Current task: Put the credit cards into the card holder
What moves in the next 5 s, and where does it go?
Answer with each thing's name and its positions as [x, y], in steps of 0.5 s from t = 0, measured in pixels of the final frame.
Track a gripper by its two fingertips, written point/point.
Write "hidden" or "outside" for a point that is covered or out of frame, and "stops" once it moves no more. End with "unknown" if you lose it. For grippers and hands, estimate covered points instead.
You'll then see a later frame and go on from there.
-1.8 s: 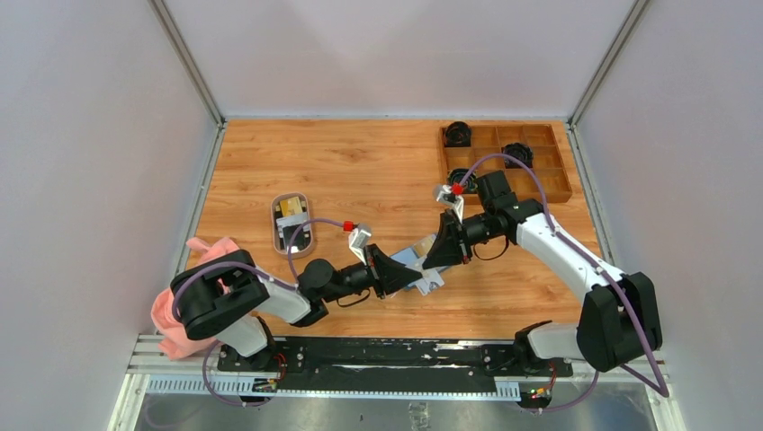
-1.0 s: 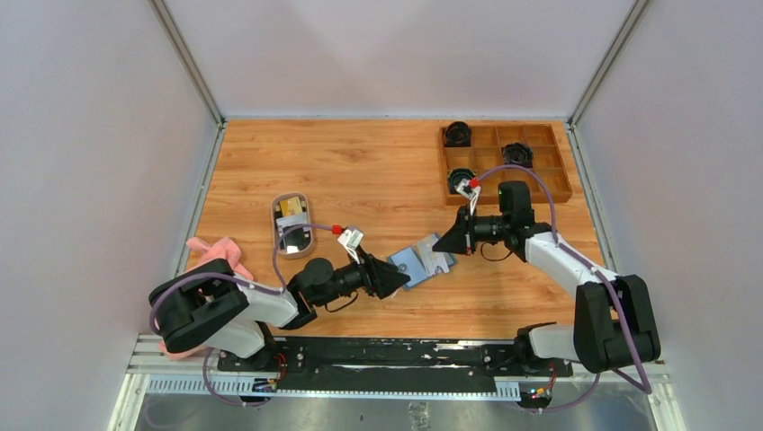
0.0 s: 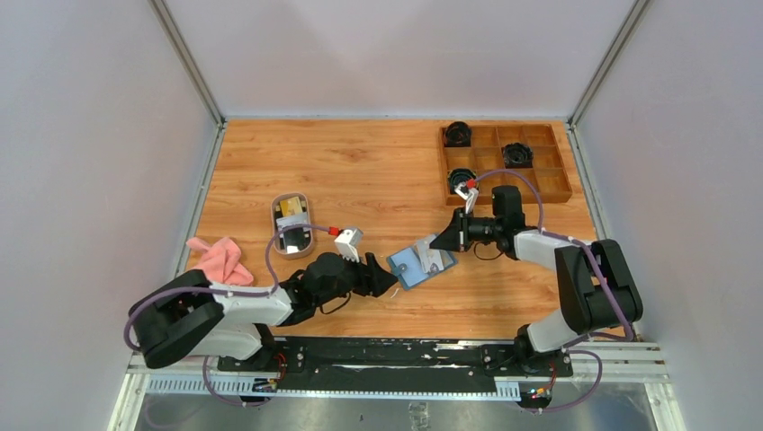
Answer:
silver credit card: [429, 254] [428, 254] [428, 255] [428, 255] [427, 256] [426, 259] [425, 261] [424, 262] stops
robot's left gripper: [381, 273]/[397, 276] [382, 278]/[396, 280] [387, 275]/[401, 277] [389, 274]/[403, 275] [392, 274]/[404, 274] [394, 271]/[404, 271] stops
robot's right gripper: [430, 244]/[430, 244] [430, 245]/[430, 245] [430, 244]/[430, 244] [431, 242]/[431, 242] [429, 245]/[429, 245] [426, 248]/[426, 248] [424, 250]/[424, 250] [423, 252]/[423, 252] [419, 253]/[419, 253] [413, 254]/[418, 252] [411, 259]/[419, 255]

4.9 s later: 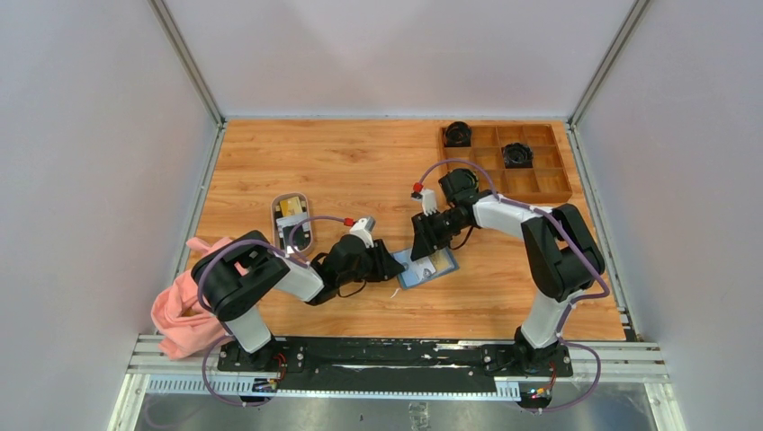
robot's left gripper: [396, 267]/[403, 267] [395, 270]/[402, 269] [394, 271]/[401, 270] [396, 272]/[400, 272] [395, 275]/[399, 274] [395, 275]/[398, 275] [395, 275]/[398, 275] [395, 275]/[398, 275] [395, 276]/[399, 275] [389, 277]/[395, 276] [368, 250]/[378, 253]
robot's right gripper: [411, 258]/[419, 254] [411, 262]/[420, 256] [416, 264]/[425, 258] [416, 269]/[425, 262] [416, 273]/[425, 262] [419, 272]/[428, 261] [416, 279]/[424, 269] [419, 273]/[428, 262] [415, 279]/[423, 270] [411, 281]/[418, 272] [414, 270]/[417, 259]

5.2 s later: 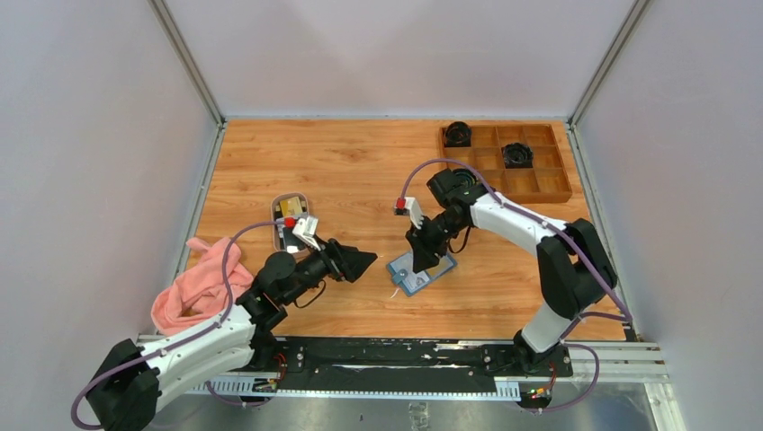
robot's left gripper: [358, 248]/[375, 253] [376, 255]/[391, 256] [387, 264]/[400, 264] [392, 263]/[402, 263] [398, 263]/[407, 263] [399, 271]/[408, 271] [397, 276]/[404, 277] [400, 277]/[405, 278] [396, 279]/[400, 279] stops
robot's right gripper: [414, 271]/[417, 262] [417, 272]/[420, 267] [416, 272]/[420, 267] [416, 272]/[419, 268] [415, 268]/[420, 262] [423, 279]/[422, 259] [419, 293]/[410, 267] [419, 292]/[410, 266] [417, 284]/[411, 260] [412, 284]/[408, 258] [410, 288]/[408, 258]

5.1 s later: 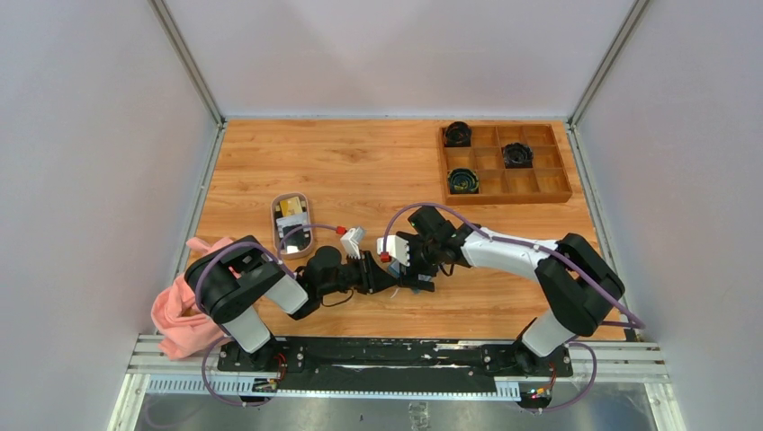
robot's left gripper: [394, 279]/[398, 280] [393, 279]/[397, 280] [392, 268]/[396, 268] [395, 255]/[400, 254] [393, 250]/[400, 248] stops
robot's right gripper: [411, 287]/[410, 257] [413, 279]/[414, 252] [414, 273]/[418, 247] stops

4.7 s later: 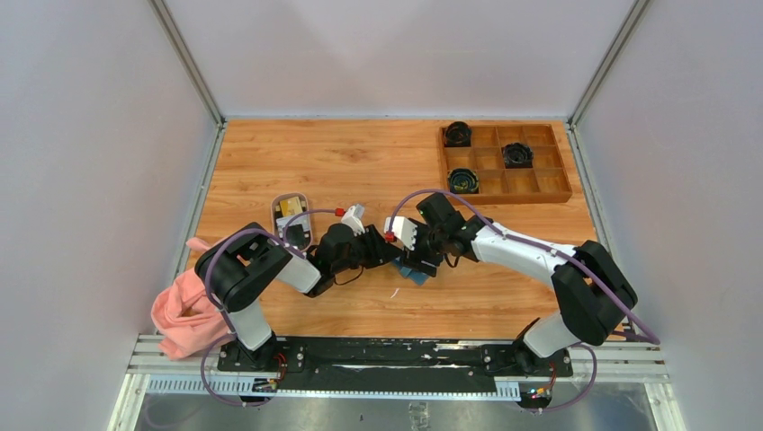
robot's left gripper: [396, 252]/[402, 250] [398, 249]/[404, 248] [393, 249]/[400, 247] [396, 249]/[402, 247] [396, 250]/[402, 248] [399, 250]/[405, 249] [402, 251]/[407, 249] [407, 245]/[412, 243] [410, 242]/[415, 239] [414, 238]/[418, 235] [414, 237]/[419, 234]
robot's right gripper: [415, 269]/[419, 246] [415, 269]/[419, 246] [415, 269]/[419, 246] [415, 269]/[419, 246] [415, 269]/[419, 246] [415, 270]/[419, 246] [417, 271]/[422, 241] [427, 260]/[433, 231] [429, 258]/[434, 229] [429, 260]/[434, 235] [435, 243]/[439, 236]

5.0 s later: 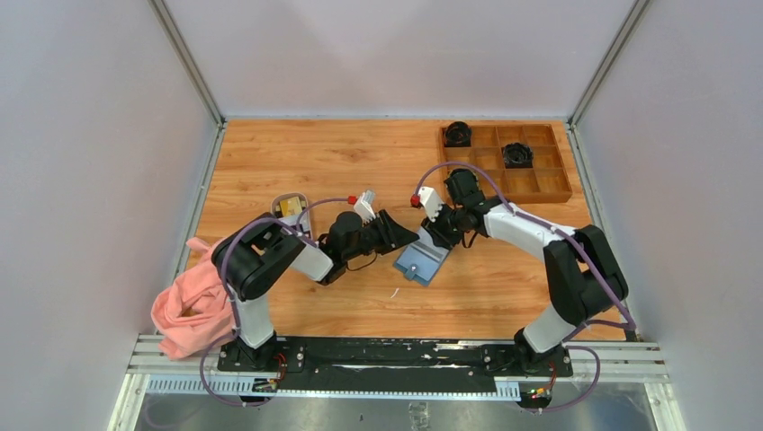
robot's left gripper: [413, 237]/[418, 234] [386, 225]/[396, 227] [343, 221]/[367, 229] [336, 235]/[361, 242] [328, 238]/[355, 241] [298, 227]/[329, 224] [277, 232]/[303, 226] [278, 229]/[302, 223] [280, 233]/[303, 227] [281, 228]/[304, 222] [282, 226]/[300, 221]
robot's right gripper: [435, 244]/[439, 237] [438, 244]/[447, 231] [438, 243]/[450, 229] [441, 245]/[449, 237] [442, 256]/[449, 250] [448, 242]/[456, 229] [441, 226]/[447, 207] [438, 241]/[443, 223] stops

